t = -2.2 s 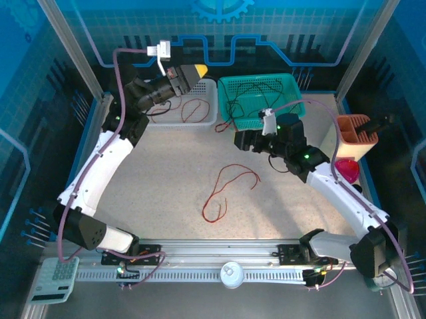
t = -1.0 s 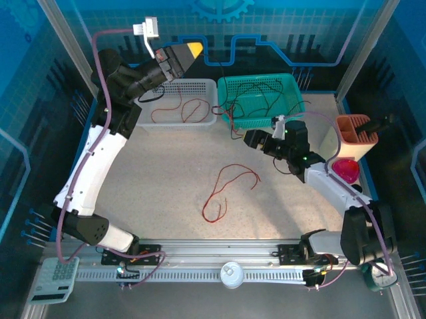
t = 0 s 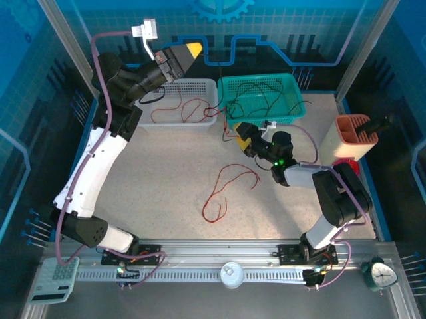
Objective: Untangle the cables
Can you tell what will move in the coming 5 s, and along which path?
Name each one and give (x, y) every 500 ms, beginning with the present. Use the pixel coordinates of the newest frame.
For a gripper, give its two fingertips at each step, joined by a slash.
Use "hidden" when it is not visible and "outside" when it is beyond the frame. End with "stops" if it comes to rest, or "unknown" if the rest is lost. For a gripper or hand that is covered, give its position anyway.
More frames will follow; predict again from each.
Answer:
black cable: (220, 96) (216, 95) (202, 86) (196, 77) (189, 68) (174, 67) (157, 68) (140, 70) (107, 71) (163, 33) (239, 87)
red cable: (222, 119) (217, 120) (228, 119) (241, 119) (254, 120) (256, 128) (256, 138) (256, 149) (258, 164) (250, 167) (240, 165)
robot's left gripper: (199, 45)/(199, 45) (198, 47)/(198, 47) (161, 37)/(161, 37) (138, 20)/(139, 20) (127, 10)/(127, 10) (115, 3)/(115, 3) (109, 5)/(109, 4) (75, 9)/(75, 9) (64, 1)/(65, 1) outside outside
robot's right gripper: (234, 127)/(237, 138) (234, 126)/(234, 127) (268, 121)/(269, 122) (298, 138)/(298, 139) (310, 149)/(310, 149) (328, 165)/(329, 165) (332, 169)/(332, 170) (342, 177)/(342, 177) (342, 176)/(342, 177) (318, 147)/(319, 147) (301, 144)/(302, 144)

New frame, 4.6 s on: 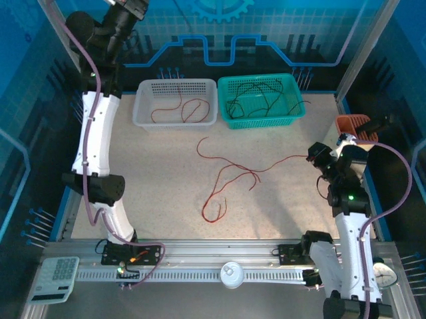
black cable: (178, 23) (254, 103) (252, 107) (251, 111) (249, 112) (246, 111) (245, 110) (245, 110) (245, 110) (246, 107) (249, 105)
red cable: (248, 167) (238, 165) (237, 165) (237, 165) (239, 166) (241, 166) stops
robot's left gripper: outside outside outside (243, 45)/(243, 45) (238, 85)/(251, 81) (228, 72)/(246, 72) (211, 133)/(225, 134) (214, 128)/(226, 129) (216, 123)/(224, 124) (223, 119)/(223, 119) (245, 72)/(245, 72)
robot's right gripper: (313, 144)/(314, 145) (299, 143)/(300, 144) (297, 143)/(298, 143) (294, 141)/(295, 141) (295, 134)/(295, 134) stops

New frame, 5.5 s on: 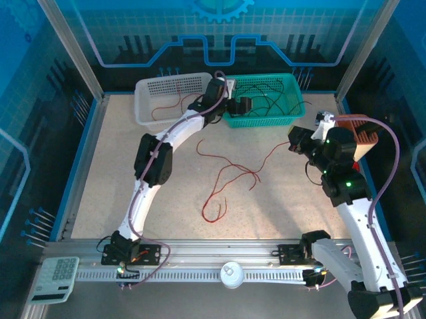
red cable: (242, 165) (239, 161) (230, 152) (233, 134) (222, 115) (208, 96) (193, 78) (187, 85) (183, 99) (181, 102) (180, 103)
robot's left gripper: (230, 101)/(249, 103) (215, 100)/(232, 111) (232, 122)/(244, 137) (241, 137)/(241, 137) (224, 91)/(224, 91) (206, 32)/(206, 33) (189, 38)/(189, 38) (180, 77)/(180, 77) (164, 99)/(166, 99) (149, 95)/(171, 100) (140, 88)/(164, 89)
robot's right gripper: (292, 127)/(293, 127) (274, 108)/(275, 109) (244, 94)/(245, 94) (254, 82)/(254, 82) (259, 105)/(270, 107) (261, 126)/(279, 130) (265, 137)/(283, 140) (261, 140)/(280, 142) (257, 142)/(275, 144) (248, 147)/(266, 148) (237, 183)/(254, 181)

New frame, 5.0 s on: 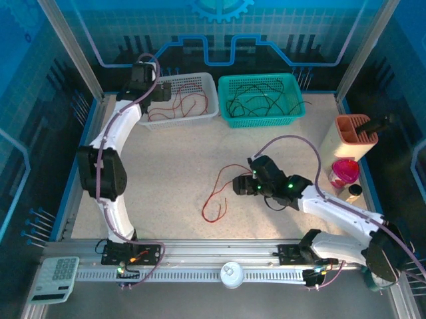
red cable: (225, 188) (225, 188) (221, 185) (217, 177) (214, 166) (211, 156) (214, 148) (220, 141) (199, 115) (169, 80) (179, 75)
red cable: (225, 191) (225, 191) (221, 188) (217, 177) (215, 163) (213, 149) (219, 141) (230, 138) (241, 153) (250, 177) (250, 179)
robot's left gripper: (140, 89)/(164, 89) (152, 104)/(172, 97) (159, 116)/(178, 112) (165, 122)/(181, 122) (186, 133)/(199, 141) (207, 148)/(222, 154) (218, 144)/(224, 146) (218, 145)/(218, 145) (177, 103)/(178, 103) (165, 54)/(165, 54) (174, 34)/(174, 34)
robot's right gripper: (237, 183)/(254, 181) (222, 198)/(237, 195) (224, 198)/(224, 198) (219, 117)/(220, 117) (222, 98)/(223, 98) (221, 97)/(222, 97) (219, 100)/(220, 100) (248, 100)/(249, 100) (281, 120)/(282, 121) (297, 143)/(298, 143) (295, 152)/(296, 152)

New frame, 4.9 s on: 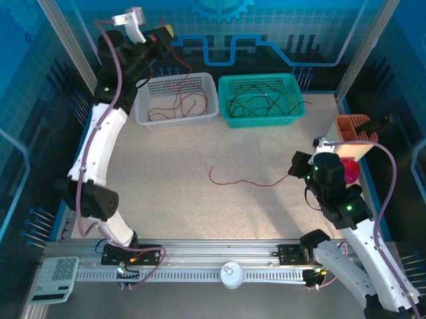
red cable: (181, 69) (172, 96) (170, 110) stops
red cable: (251, 181) (245, 171) (242, 138) (226, 130) (220, 124) (220, 138) (200, 75) (186, 93) (183, 103) stops
robot's left gripper: (169, 28)/(169, 28) (174, 69)/(185, 65) (148, 68)/(170, 64) (182, 109)/(201, 115) (209, 113)/(221, 131) (223, 113)/(223, 113) (197, 39)/(197, 39) (184, 78)/(185, 78) (162, 92)/(177, 95) (158, 93)/(174, 89) (168, 130)/(181, 121)
robot's right gripper: (297, 152)/(298, 153) (282, 134)/(283, 134) (259, 97)/(260, 97) (245, 86)/(246, 86) (228, 78)/(229, 78) (228, 82)/(238, 80) (260, 113)/(282, 114) (270, 127)/(291, 129) (267, 128)/(287, 131) (263, 129)/(283, 132) (262, 127)/(281, 130)

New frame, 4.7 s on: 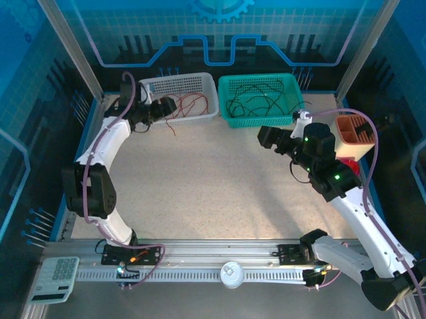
red cable: (170, 110) (170, 110) (171, 100) (179, 104) (181, 106) (182, 105) (182, 105) (182, 105) (182, 105) (178, 100) (174, 100)
robot's left gripper: (160, 115)/(174, 107) (173, 127)/(179, 123) (174, 84)/(174, 84) (163, 105)/(178, 94) (150, 100)/(170, 92) (180, 119)/(200, 117) (182, 118)/(197, 116) (183, 129)/(200, 128) (192, 125)/(198, 125) (180, 103)/(181, 103) (161, 95)/(162, 95)

